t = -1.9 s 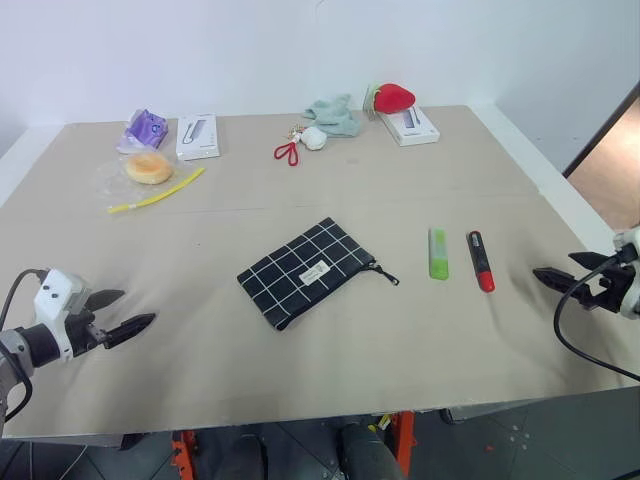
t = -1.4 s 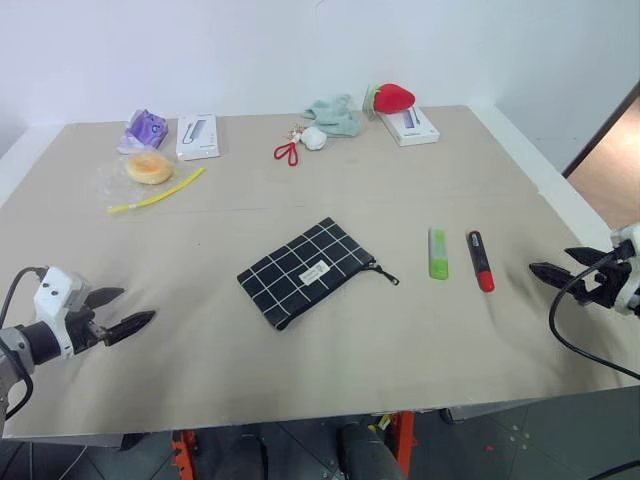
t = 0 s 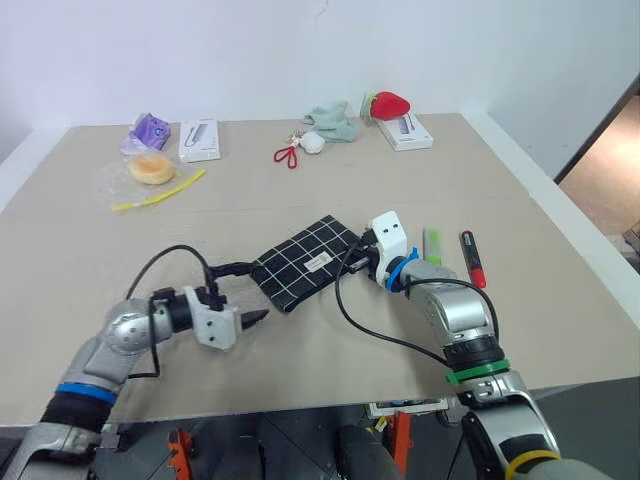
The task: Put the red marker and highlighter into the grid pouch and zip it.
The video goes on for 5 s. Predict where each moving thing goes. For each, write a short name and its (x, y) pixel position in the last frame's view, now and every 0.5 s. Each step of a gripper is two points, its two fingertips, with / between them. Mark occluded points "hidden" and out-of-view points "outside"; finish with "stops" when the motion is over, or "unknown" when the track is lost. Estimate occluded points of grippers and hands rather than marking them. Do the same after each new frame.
black grid pouch: (310, 263) (310, 260) (309, 256) (309, 254) (309, 254) (309, 253) (314, 253) (317, 255) (312, 250) stops
red and black marker: (472, 259) (473, 260) (473, 260) (474, 261) (474, 261) (474, 261) (481, 263) (486, 265) (487, 265) (490, 260) (495, 253)
green highlighter: (432, 253) (432, 254) (433, 254) hidden hidden (433, 255) (440, 256) (444, 257) stops
left gripper: (260, 266)/(269, 311) (287, 270)/(293, 301) (300, 271)/(307, 285) (308, 272)/(316, 276) (308, 272)/(316, 276) (308, 271)/(316, 275) (310, 268)/(317, 273) (312, 267)/(319, 271) (309, 265)/(315, 270) stops
right gripper: (349, 247)/(343, 254) (353, 242)/(346, 249) (359, 236)/(349, 242) (389, 221)/(367, 227) (385, 256)/(363, 269) (378, 255)/(373, 258) (363, 269)/(358, 274) (338, 289)/(333, 294) (359, 265)/(347, 276) (406, 257)/(393, 267) (457, 255)/(444, 263)

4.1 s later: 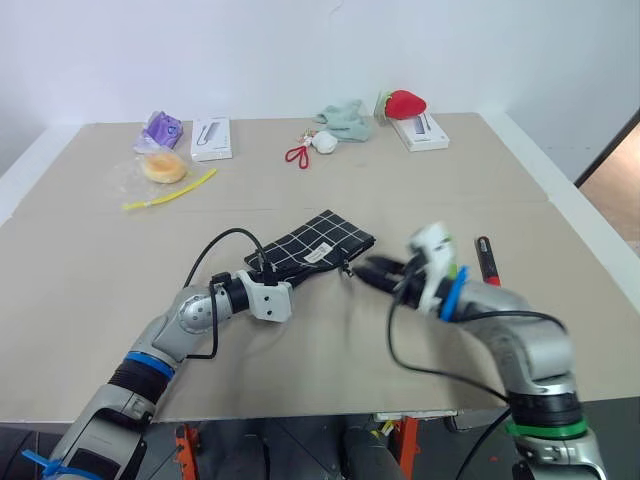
black grid pouch: (310, 249) (311, 248) (313, 247) (316, 245) (353, 248) (355, 251) (340, 256) (339, 248) (342, 241) stops
red and black marker: (487, 265) (491, 259) (496, 252) (492, 213) (434, 255) (402, 251) (355, 254) (349, 249) (351, 241) stops
green highlighter: (446, 256) (447, 256) (449, 256) (448, 256) (446, 254) (446, 254) hidden (446, 254) (446, 254) (451, 234) (459, 210)
left gripper: (308, 265)/(314, 270) (308, 264)/(314, 269) (309, 264)/(313, 269) (311, 261)/(315, 266) (332, 252)/(333, 257) (337, 257)/(338, 261) (339, 255)/(340, 260) (332, 243)/(334, 248) (324, 238)/(326, 243) stops
right gripper: (365, 258)/(352, 270) (416, 256)/(403, 266) (467, 254)/(454, 262) (503, 222)/(488, 232) (445, 249)/(444, 264) (418, 243)/(417, 259) (371, 245)/(371, 263) (381, 211)/(375, 263) (460, 174)/(426, 212) (469, 200)/(437, 219) (476, 201)/(453, 216)

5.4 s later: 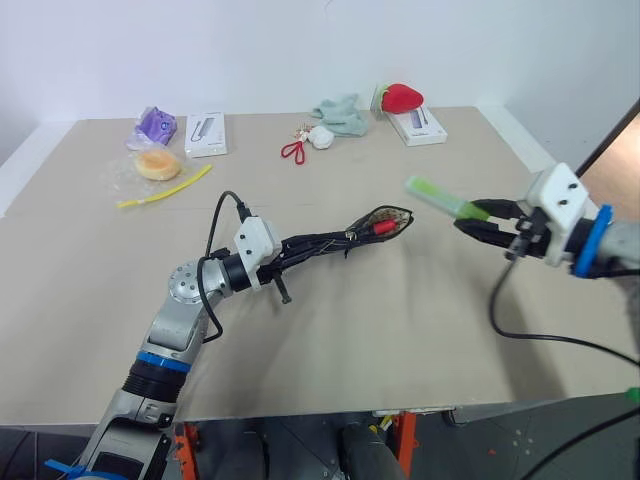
black grid pouch: (344, 239) (336, 240) (335, 244) (335, 248) (337, 246) (341, 240) (345, 235) (345, 234) (346, 236) (347, 240) (343, 264)
green highlighter: (447, 200) (416, 226) (389, 237) (362, 244) (354, 243) (348, 241) (342, 238) (345, 237) (344, 237) hidden hidden
left gripper: (326, 238)/(328, 243) (327, 241)/(329, 246) (327, 244)/(329, 249) (328, 247)/(330, 252) (327, 245)/(329, 250) (326, 241)/(328, 246) (324, 237)/(326, 242) (324, 236)/(326, 241) (325, 237)/(327, 242) (328, 241)/(330, 246) (326, 254)/(334, 284)
right gripper: (468, 203)/(453, 223) (432, 216)/(431, 238) (403, 222)/(405, 245) (375, 226)/(378, 251) (370, 227)/(373, 248) (371, 226)/(372, 242) (372, 225)/(371, 235) (374, 212)/(372, 248) (380, 228)/(380, 233) (438, 214)/(438, 219) (465, 196)/(452, 226)

